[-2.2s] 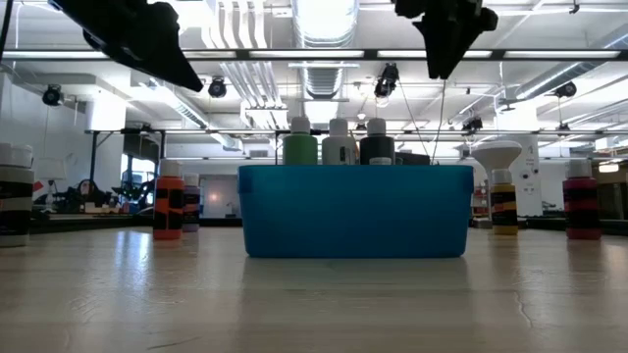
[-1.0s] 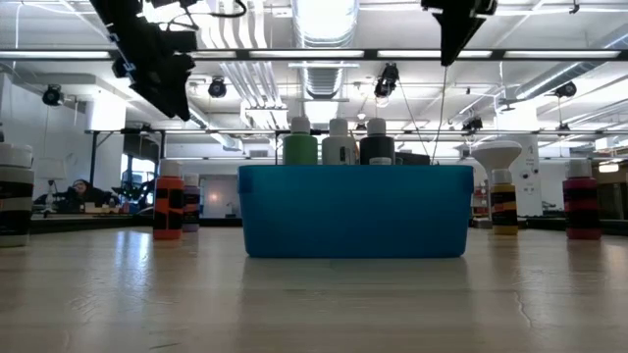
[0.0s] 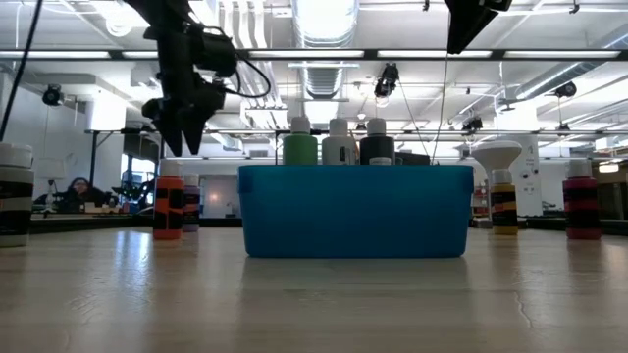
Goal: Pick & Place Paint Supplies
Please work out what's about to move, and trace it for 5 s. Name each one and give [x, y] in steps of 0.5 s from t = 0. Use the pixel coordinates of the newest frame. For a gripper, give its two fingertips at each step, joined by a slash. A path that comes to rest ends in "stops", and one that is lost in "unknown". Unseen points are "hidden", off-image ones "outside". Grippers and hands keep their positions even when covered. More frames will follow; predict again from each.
purple paint bottle: [190, 203] [190, 203] [190, 203] [190, 203] [190, 203] [190, 203] [190, 203] [196, 176] [202, 143] [216, 103] [247, 70]
robot's left gripper: [176, 157]/[192, 155] [180, 172]/[196, 174] [179, 177]/[195, 180] [180, 178]/[197, 180] [181, 183]/[196, 185] [183, 184]/[197, 185] [184, 183]/[195, 185] [184, 183]/[189, 184] [188, 151]/[192, 151] [216, 80]/[222, 75] [236, 45]/[244, 34]

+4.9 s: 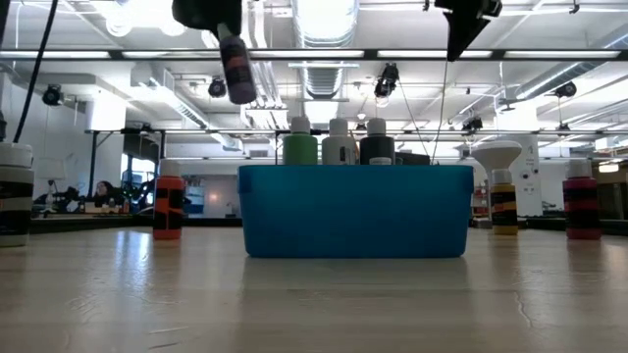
purple paint bottle: [235, 64] [293, 93] [315, 128] [331, 159] [333, 173] [336, 181] [338, 188] [338, 196] [338, 201] stops
robot's left gripper: [226, 48]/[234, 38] [279, 73]/[293, 65] [296, 107]/[312, 101] [316, 130]/[332, 126] [317, 137]/[334, 134] [319, 155]/[336, 152] [317, 165]/[334, 163] [321, 169]/[338, 166] [318, 170]/[340, 166] [318, 170]/[340, 165] [319, 163]/[341, 158]

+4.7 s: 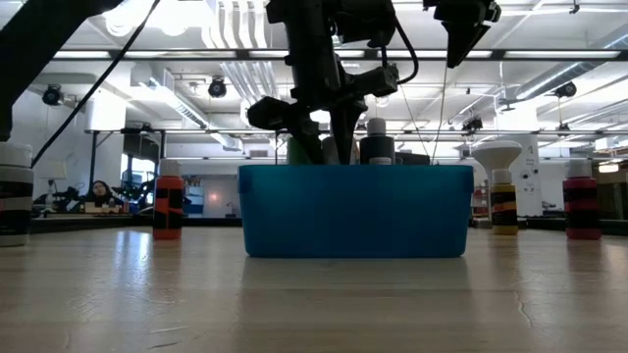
robot's left gripper: [317, 169]/[340, 165] [320, 156]/[343, 150] [291, 106]/[311, 96] [238, 21]/[248, 10] [215, 16]/[219, 6] [194, 31]/[197, 24] [167, 64]/[165, 59] [158, 95]/[157, 93] [168, 118]/[180, 116] [156, 150]/[174, 149] [162, 164]/[180, 163]
robot's right gripper: [450, 69]/[455, 66] [451, 68]/[455, 67] [453, 68]/[454, 67] [452, 68]/[453, 67] [451, 68]/[453, 67] [451, 68]/[452, 67] [448, 67]/[449, 67] [443, 66]/[446, 65] [439, 66]/[444, 64] stops

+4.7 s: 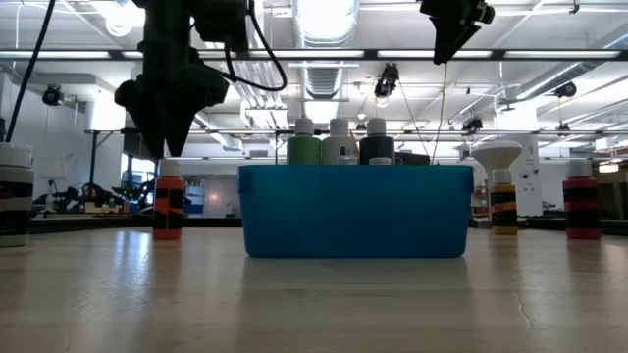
orange paint bottle: [169, 200] [169, 200] [169, 200] [169, 200] [169, 200] [169, 200] [188, 185] [236, 148] [284, 111] [291, 141] [299, 171]
robot's left gripper: [155, 157]/[173, 156] [162, 171]/[179, 171] [161, 171]/[175, 171] [159, 177]/[171, 177] [162, 177]/[174, 177] [164, 177]/[171, 177] [164, 169]/[170, 168] [230, 105]/[242, 96] [266, 94]/[281, 84] [281, 131]/[296, 125] [286, 149]/[302, 145]

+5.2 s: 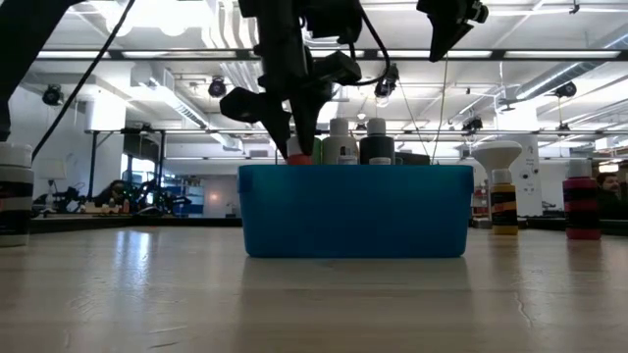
orange paint bottle: [302, 183] [302, 192] [301, 200] [298, 202] [298, 202] [300, 200] [300, 198] [297, 201] stops
robot's left gripper: [286, 158]/[301, 154] [285, 164]/[300, 160] [286, 173]/[302, 170] [285, 174]/[300, 171] [284, 174]/[301, 171] [284, 174]/[301, 170] [288, 170]/[305, 166] [279, 175]/[296, 172] [280, 176]/[297, 173] [277, 177]/[304, 172] [277, 177]/[305, 171]

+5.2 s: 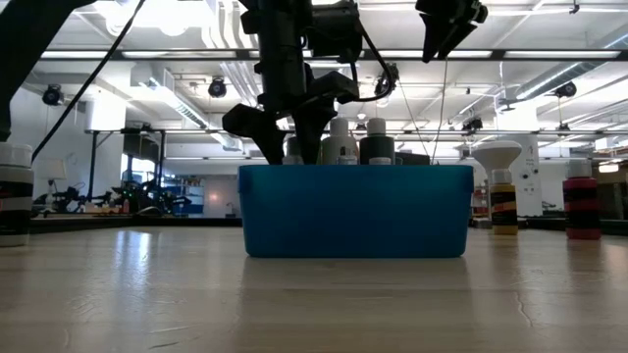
robot's left gripper: [278, 177]/[305, 171] [278, 177]/[305, 170] [276, 174]/[305, 165] [283, 162]/[311, 150] [249, 147]/[274, 140] [227, 67]/[240, 55] [214, 43]/[220, 33] [148, 40]/[153, 26] [64, 92]/[74, 90] [27, 124]/[31, 123] [11, 141]/[14, 141]

